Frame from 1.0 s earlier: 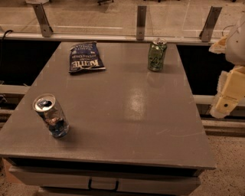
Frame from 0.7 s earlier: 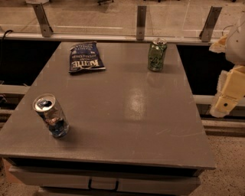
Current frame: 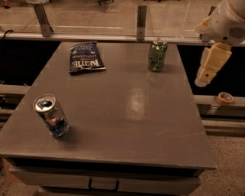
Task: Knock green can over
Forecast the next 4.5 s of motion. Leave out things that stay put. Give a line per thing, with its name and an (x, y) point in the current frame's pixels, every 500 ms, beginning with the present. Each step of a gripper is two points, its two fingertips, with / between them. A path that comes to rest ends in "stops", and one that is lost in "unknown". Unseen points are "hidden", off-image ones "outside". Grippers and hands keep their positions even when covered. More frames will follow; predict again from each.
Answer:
green can: (157, 55) (157, 55) (157, 55) (157, 55) (157, 55) (154, 57) (147, 61) (137, 71) (128, 81) (129, 82)
robot gripper: (199, 84)/(196, 29) (184, 70)/(183, 23) (172, 65)/(174, 26) (167, 65)/(170, 31) (162, 67)/(163, 37) (160, 72)/(158, 42) (158, 78)/(149, 47) (155, 86)/(138, 51) (152, 94)/(127, 55) (158, 85)/(140, 44)

